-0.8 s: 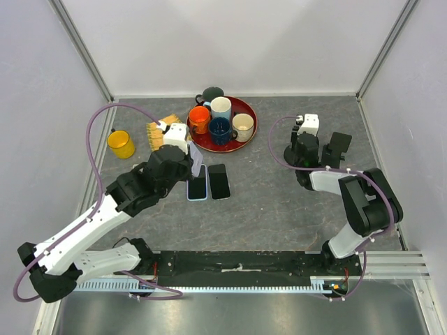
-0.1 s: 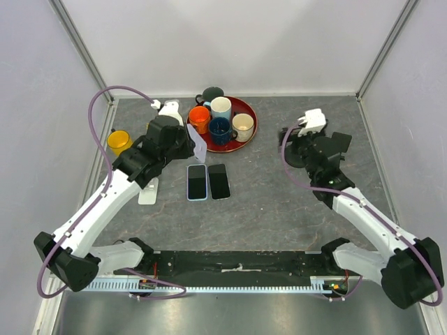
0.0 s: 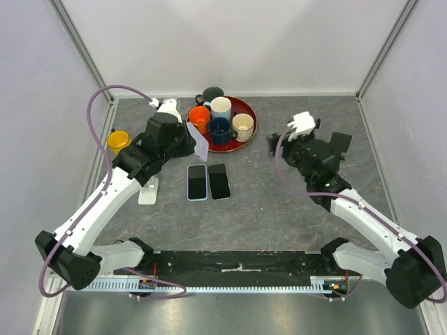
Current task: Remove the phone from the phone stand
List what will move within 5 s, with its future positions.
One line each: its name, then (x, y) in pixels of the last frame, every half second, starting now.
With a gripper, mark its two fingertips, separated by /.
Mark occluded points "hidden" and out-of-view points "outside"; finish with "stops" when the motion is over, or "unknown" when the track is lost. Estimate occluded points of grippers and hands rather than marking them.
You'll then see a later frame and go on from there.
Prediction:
phone with lavender case: (198, 142) (206, 145) (212, 146) (211, 147) (221, 158) (233, 167) (234, 174) (232, 175) (233, 176) stops
robot's left gripper: (192, 142)/(195, 142) (205, 149)/(207, 147) (205, 150)/(207, 149) (205, 148)/(207, 147) (183, 136)/(198, 129) (149, 145)/(173, 144) (144, 165)/(168, 164) (145, 164)/(169, 164) stops
robot's right gripper: (267, 136)/(291, 127) (210, 172)/(225, 150) (203, 169)/(217, 149) (213, 153)/(215, 151) (226, 166)/(227, 165) (242, 169)/(244, 168) (234, 179)/(236, 179) (231, 179)/(232, 180) (230, 181)/(236, 183) (230, 180)/(244, 181) (250, 165)/(272, 163)

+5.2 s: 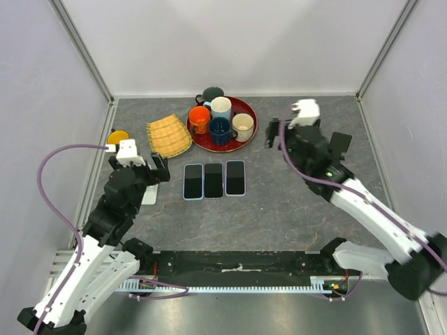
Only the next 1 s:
robot's left gripper: (139, 160)/(165, 158) (91, 138)/(121, 130) (57, 135)/(90, 124)
robot's right gripper: (268, 128)/(294, 126) (331, 112)/(366, 118) (332, 111)/(367, 116)

